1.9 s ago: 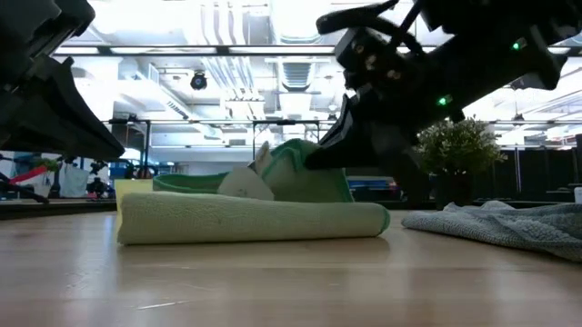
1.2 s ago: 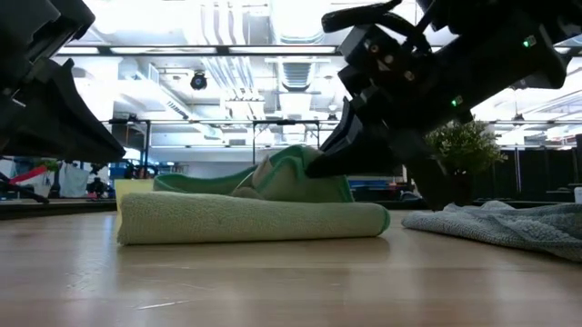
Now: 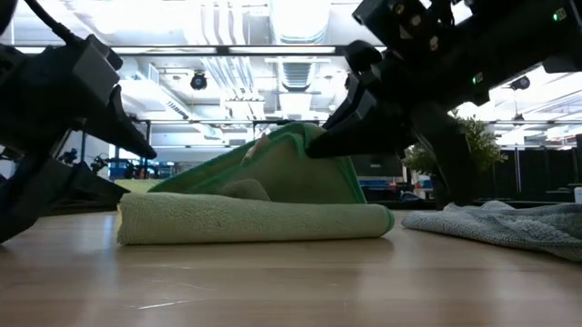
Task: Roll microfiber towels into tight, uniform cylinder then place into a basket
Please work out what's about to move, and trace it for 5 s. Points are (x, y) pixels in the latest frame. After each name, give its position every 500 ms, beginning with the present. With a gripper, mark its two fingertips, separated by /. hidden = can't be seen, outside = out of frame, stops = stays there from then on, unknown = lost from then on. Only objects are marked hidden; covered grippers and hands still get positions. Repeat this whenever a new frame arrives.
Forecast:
green microfiber towel: (260, 200) (260, 196) (260, 197) (259, 197) (253, 200) (245, 196) (246, 198) (249, 198) (252, 199) (261, 210) (265, 214)
left gripper: (155, 156)/(133, 193) (163, 157)/(141, 196) (163, 162)/(151, 192) (163, 166)/(161, 187) (168, 154)/(168, 165) (161, 128)/(160, 141) (150, 134)/(150, 149) (149, 146)/(148, 157) (147, 158)/(146, 165) (149, 195)/(148, 207) (158, 202)/(157, 216)
right gripper: (315, 138)/(306, 153) (315, 131)/(306, 145) (316, 134)/(308, 149) (317, 136)/(309, 152) (314, 149)/(306, 161) (308, 152)/(300, 163) (314, 152)/(306, 165) (325, 155)/(316, 169) (335, 158)/(326, 173) (344, 170)/(335, 186) (353, 182)/(346, 198)

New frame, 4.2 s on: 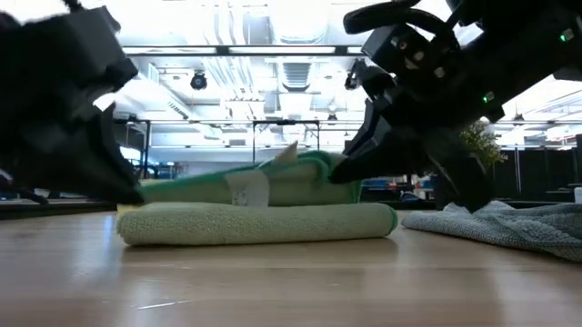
green microfiber towel: (259, 208) (263, 212) (266, 216) (269, 219) (269, 221) (270, 220) (268, 220) (265, 221) (262, 221) (259, 221) (255, 222)
left gripper: (143, 191)/(142, 202) (153, 198)/(151, 210) (162, 205)/(161, 219) (168, 210)/(166, 227) (168, 218)/(153, 241) (162, 220)/(142, 245) (157, 220)/(135, 246) (153, 221)/(129, 246) (128, 219)/(99, 243) (89, 216)/(54, 238) (50, 212)/(9, 233)
right gripper: (338, 163)/(329, 179) (348, 175)/(340, 191) (357, 187)/(350, 203) (367, 195)/(363, 214) (363, 188)/(373, 215) (370, 175)/(385, 209) (367, 172)/(391, 211) (361, 172)/(395, 214) (361, 176)/(396, 217) (367, 183)/(394, 219) (372, 189)/(393, 222)

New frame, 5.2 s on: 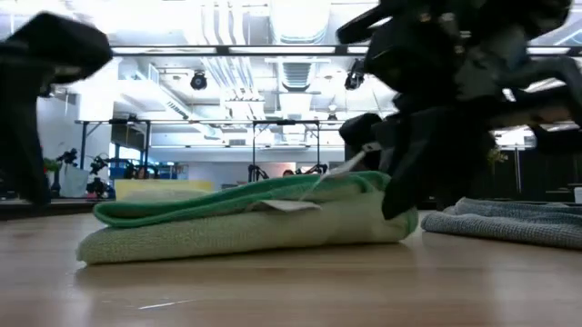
green microfiber towel: (255, 219) (246, 213) (238, 208) (228, 201) (229, 195) (229, 194) (243, 210) (259, 217) (272, 215) (284, 209) (295, 203)
left gripper: (45, 203)/(0, 223) (101, 172)/(49, 204) (157, 141)/(99, 185) (204, 131)/(143, 187) (182, 163)/(125, 236) (168, 172)/(142, 227) (169, 207)/(162, 236) (180, 212)/(176, 243) (189, 205)/(178, 235) (196, 192)/(176, 222) (203, 180)/(174, 209)
right gripper: (371, 185)/(387, 216) (358, 175)/(380, 203) (345, 166)/(374, 190) (335, 157)/(365, 179) (334, 150)/(360, 170) (334, 150)/(360, 170) (329, 163)/(372, 188) (351, 173)/(406, 209) (368, 161)/(433, 202) (382, 139)/(457, 183) (396, 118)/(480, 165)

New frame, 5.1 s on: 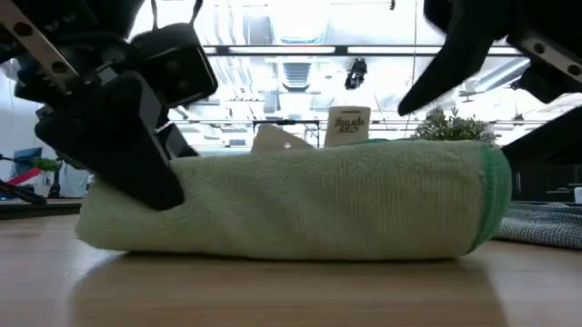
green microfiber towel: (298, 202) (285, 199) (272, 196) (259, 193) (254, 187) (251, 183) (249, 188) (248, 196) (247, 201) (245, 199) (242, 197)
left gripper: (205, 177)/(174, 205) (186, 174)/(153, 197) (168, 171)/(132, 190) (150, 168)/(111, 182) (137, 158)/(94, 169) (142, 158)/(100, 168) (144, 160)/(103, 170) (144, 160)/(104, 170) (144, 161)/(105, 171) (144, 161)/(105, 171) (152, 160)/(111, 172)
right gripper: (400, 113)/(486, 160) (404, 109)/(473, 156) (409, 106)/(460, 152) (413, 103)/(447, 148) (404, 96)/(442, 165) (379, 78)/(429, 169) (360, 102)/(426, 177) (344, 137)/(427, 186) (330, 162)/(425, 186) (327, 150)/(408, 153) (333, 148)/(389, 150)

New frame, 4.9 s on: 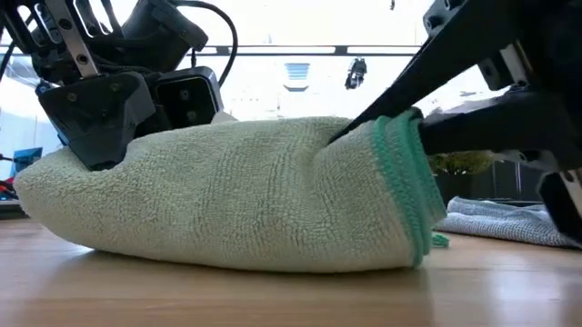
green microfiber towel: (236, 194) (263, 206) (260, 203) (256, 218) (253, 234) (246, 233) (241, 233) (243, 234) (253, 230) (277, 223) (286, 222)
left gripper: (144, 161)/(105, 171) (183, 159)/(136, 176) (195, 136)/(148, 150) (181, 164)/(147, 178) (165, 198)/(144, 215) (153, 196)/(135, 217) (148, 195)/(128, 219) (165, 191)/(124, 219) (141, 171)/(113, 212) (138, 142)/(85, 172) (132, 81)/(78, 114)
right gripper: (327, 145)/(387, 145) (355, 159)/(398, 170) (355, 162)/(389, 180) (351, 180)/(384, 202) (347, 198)/(381, 223) (344, 199)/(376, 228) (342, 200)/(372, 232) (342, 200)/(370, 232) (343, 200)/(370, 234) (368, 204)/(402, 238) (372, 204)/(406, 238)

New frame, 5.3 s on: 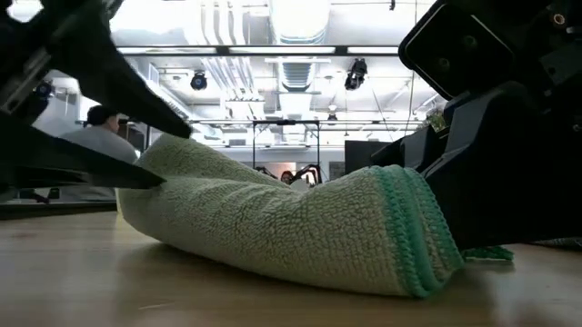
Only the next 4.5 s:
green microfiber towel: (286, 222) (298, 229) (309, 230) (313, 236) (296, 237) (277, 235) (273, 228) (270, 221) stops
left gripper: (190, 134)/(165, 182) (227, 177)/(199, 214) (229, 121)/(208, 149) (226, 176)/(210, 190) (188, 199)/(169, 212) (147, 205)/(123, 219) (130, 209)/(104, 223) (112, 214)/(85, 228) (105, 215)/(77, 230) (105, 215)/(77, 230)
right gripper: (372, 204)/(406, 238) (370, 204)/(404, 239) (383, 207)/(419, 242) (387, 207)/(423, 243) (398, 206)/(432, 239) (416, 206)/(449, 238) (449, 215)/(488, 247) (482, 224)/(526, 255) (496, 203)/(541, 234) (486, 125)/(531, 164)

